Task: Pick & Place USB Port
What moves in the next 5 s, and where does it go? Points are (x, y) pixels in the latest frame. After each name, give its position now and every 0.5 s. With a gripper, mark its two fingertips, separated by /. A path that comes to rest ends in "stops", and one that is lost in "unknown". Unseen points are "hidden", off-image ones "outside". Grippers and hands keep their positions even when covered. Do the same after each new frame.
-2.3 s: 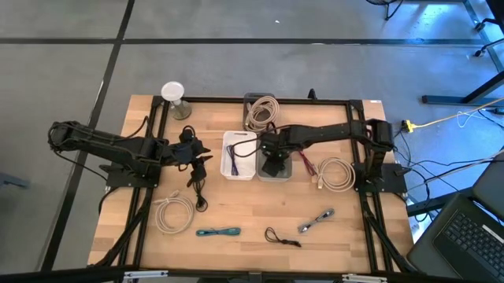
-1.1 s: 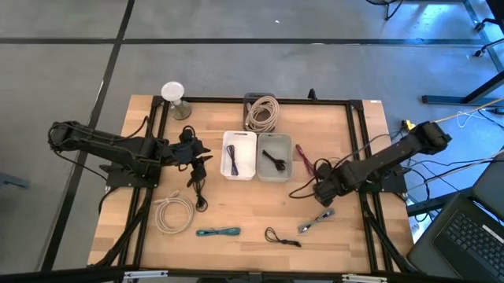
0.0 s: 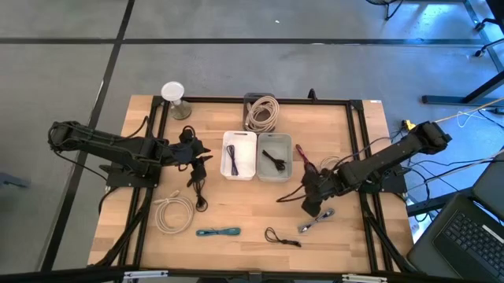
maroon bundled cable: (306, 161) (306, 161) (306, 161) (306, 161) (305, 162) (304, 159) (306, 149) (304, 141) (304, 144) (309, 145) (314, 152)
white coiled cable: (336, 175) (336, 175) (336, 175) (336, 174) (333, 174) (333, 174) (333, 169) (330, 160) (327, 161) (329, 168) (335, 178)
robot's left gripper: (211, 151)/(212, 156) (214, 149)/(215, 154) (214, 149)/(216, 154) (215, 149)/(217, 154) (215, 149)/(216, 154) (215, 149)/(216, 154) (215, 149)/(216, 154) (214, 149)/(216, 154) (214, 150)/(216, 154) (228, 152)/(229, 156) (231, 153)/(232, 157)
robot's right gripper: (306, 201)/(309, 195) (301, 195)/(304, 190) (303, 165)/(307, 160) (309, 163)/(312, 159) (304, 165)/(308, 161) (306, 162)/(307, 162) (310, 152)/(311, 151) (308, 143)/(308, 143) (310, 142)/(310, 142) (316, 150)/(316, 150) (316, 157)/(316, 157)

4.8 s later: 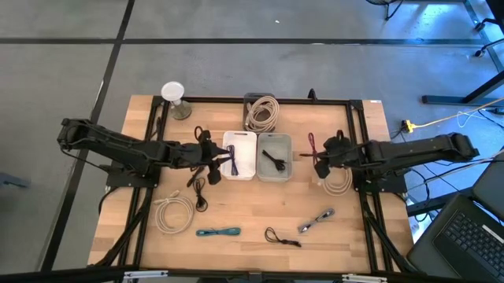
maroon bundled cable: (313, 150) (314, 155) (310, 155) (308, 155) (308, 152) (299, 145) (278, 147) (254, 163) (248, 166) stops
robot's left gripper: (231, 153)/(232, 157) (231, 153)/(232, 157) (230, 153)/(231, 157) (230, 153)/(231, 157) (230, 153)/(231, 157) (230, 153)/(231, 158) (235, 150)/(236, 154) (244, 160)/(244, 165) (245, 162)/(243, 171) (244, 168)/(242, 177) (244, 163)/(243, 170)
robot's right gripper: (317, 155)/(317, 155) (316, 158)/(316, 158) (310, 155)/(313, 153) (307, 155)/(313, 151) (307, 158)/(311, 154) (302, 142)/(302, 142) (278, 151)/(278, 151) (254, 165)/(254, 165) (245, 170)/(245, 170) stops

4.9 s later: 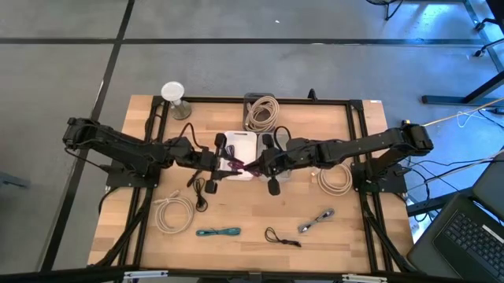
maroon bundled cable: (244, 167) (244, 167) (236, 156) (239, 153) (240, 154) (242, 156) (246, 159) stops
robot's left gripper: (244, 163)/(243, 172) (244, 166)/(244, 167) (244, 156)/(244, 157) (242, 155)/(241, 155) (241, 156)/(240, 157) (241, 159)/(240, 160) (242, 151)/(238, 153) (208, 162)/(208, 168) (181, 181)/(182, 186) (188, 165)/(191, 169) (194, 164)/(197, 168)
robot's right gripper: (244, 169)/(244, 169) (245, 168)/(245, 165) (283, 149)/(287, 140) (291, 145)/(295, 137) stops

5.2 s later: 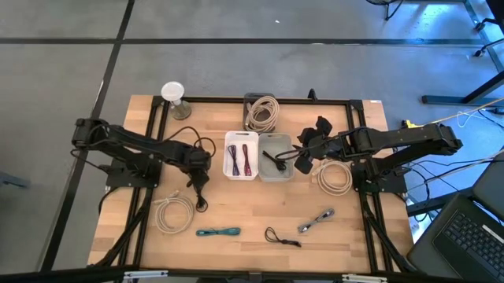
black bundled cable: (195, 175) (195, 175) (195, 175) (196, 174) (204, 165) (221, 158) (238, 155) (239, 156) (239, 156) (240, 157) (245, 155)
robot's left gripper: (195, 170)/(198, 173) (193, 169)/(196, 172) (196, 172)/(199, 175) (196, 173)/(197, 175) (202, 167)/(202, 167) (232, 157)/(232, 157) (246, 154)/(246, 154) (245, 155)/(245, 155) (245, 157)/(245, 157) (244, 159)/(244, 159) (243, 161)/(243, 161)
robot's right gripper: (293, 146)/(298, 138) (293, 146)/(297, 138) (293, 146)/(297, 138) (293, 146)/(297, 138) (293, 146)/(297, 138) (291, 145)/(295, 137) (272, 153)/(275, 144) (251, 161)/(253, 152) (244, 164)/(245, 155) (243, 162)/(244, 153) (240, 160)/(241, 151)

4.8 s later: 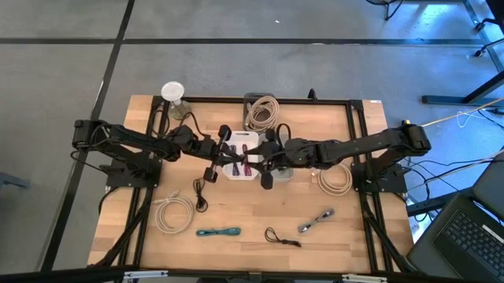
black bundled cable: (242, 158) (250, 151) (259, 145) (264, 149) (268, 154) (272, 158) (271, 161) (271, 163) stops
robot's left gripper: (243, 161)/(243, 161) (243, 162)/(243, 162) (246, 159)/(245, 164) (247, 144)/(247, 155) (247, 144)/(247, 155) (247, 143)/(247, 154) (247, 145)/(247, 155) stops
robot's right gripper: (242, 159)/(244, 150) (238, 159)/(239, 158) (254, 147)/(254, 146) (283, 149)/(284, 149) (279, 159)/(280, 159) (275, 163)/(278, 161) (283, 160)/(287, 154) (311, 211)/(313, 202) (318, 219)/(319, 210) (318, 226)/(319, 218) (317, 219)/(317, 218)

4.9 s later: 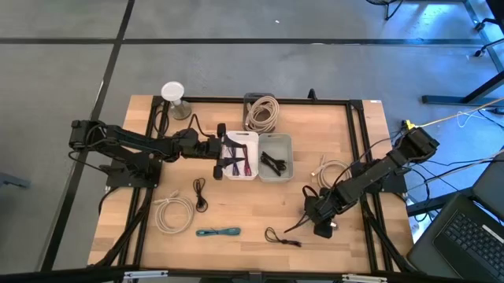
silver bundled cable: (320, 221) (295, 208) (268, 162) (257, 155) (250, 152) (246, 149) (245, 146) (244, 143) (242, 149) (241, 157) (243, 160)
robot's left gripper: (246, 148)/(246, 158) (246, 147)/(246, 158) (246, 144)/(245, 156) (248, 147)/(245, 161) (249, 146)/(246, 160) (249, 150)/(249, 153) (249, 154)/(248, 155) (253, 145)/(253, 146) (239, 145)/(238, 146) (240, 156)/(239, 156) (245, 152)/(242, 155)
robot's right gripper: (318, 220)/(318, 219) (295, 211)/(295, 210) (268, 165)/(268, 164) (256, 157)/(256, 155) (249, 155)/(249, 154) (243, 152)/(243, 151) (254, 147)/(254, 136) (300, 137)/(305, 123) stops

